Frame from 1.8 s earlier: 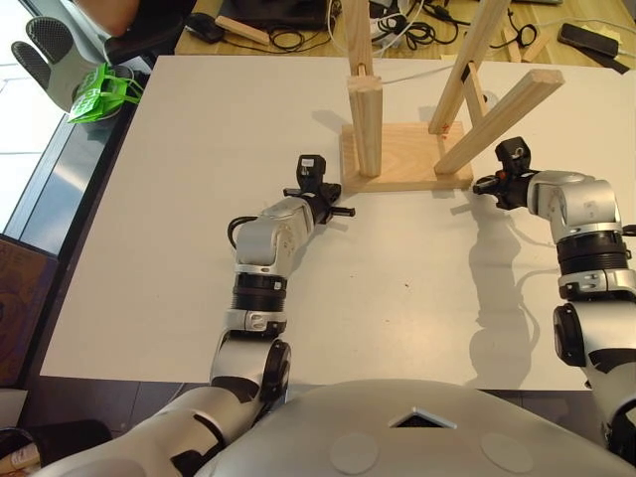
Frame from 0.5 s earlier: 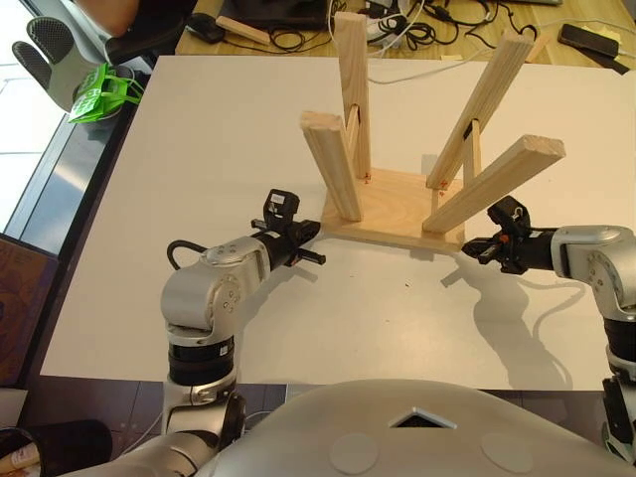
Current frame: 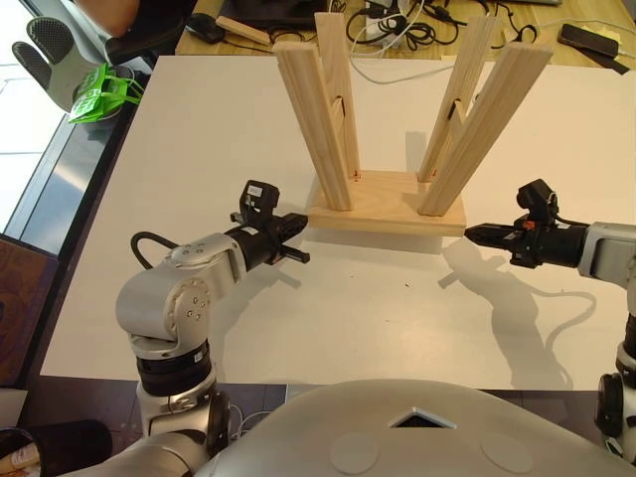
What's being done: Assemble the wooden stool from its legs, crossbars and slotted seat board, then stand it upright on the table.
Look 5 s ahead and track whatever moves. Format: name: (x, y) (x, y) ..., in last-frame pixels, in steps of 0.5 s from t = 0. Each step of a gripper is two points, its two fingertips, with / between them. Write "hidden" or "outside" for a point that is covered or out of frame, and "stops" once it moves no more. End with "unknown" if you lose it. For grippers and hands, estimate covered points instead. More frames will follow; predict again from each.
wooden stool: (399, 138) (396, 126) (394, 126) (390, 132) (389, 139) (397, 143) (398, 143) stops
left gripper: (305, 217)/(308, 221) (298, 193)/(301, 198) (295, 184)/(297, 189) (291, 173)/(293, 178) (290, 170)/(292, 175) (307, 187)/(309, 192) (310, 209)/(312, 214) (312, 232)/(315, 236) (317, 228)/(321, 232) (319, 224)/(323, 228) (321, 222)/(325, 226)
right gripper: (465, 235)/(465, 231) (466, 224)/(467, 220) (469, 215)/(470, 211) (470, 206)/(471, 202) (474, 202)/(475, 198) (493, 196)/(494, 192) (481, 208)/(482, 204) (469, 221)/(470, 217) stops

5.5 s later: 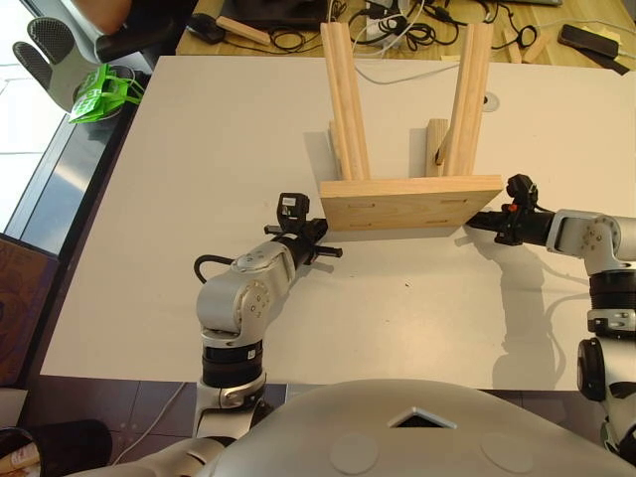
wooden stool: (404, 140) (412, 138) (403, 130) (410, 117) (403, 105) (395, 93) (390, 78) (387, 84) (384, 116) stops
left gripper: (323, 220)/(327, 224) (323, 215)/(326, 219) (315, 207)/(318, 212) (309, 175)/(312, 180) (299, 162)/(302, 167) (289, 149)/(292, 154) (274, 113)/(277, 119) (267, 89)/(271, 95) (267, 93)/(272, 99) (265, 107)/(276, 113) (263, 121)/(279, 126)
right gripper: (465, 223)/(466, 218) (469, 228)/(470, 223) (475, 214)/(476, 209) (478, 207)/(480, 203) (482, 189)/(484, 184) (485, 170)/(488, 165) (492, 148)/(495, 143) (496, 134)/(499, 129) (501, 124)/(506, 119) (495, 126)/(504, 120) (490, 129)/(503, 122)

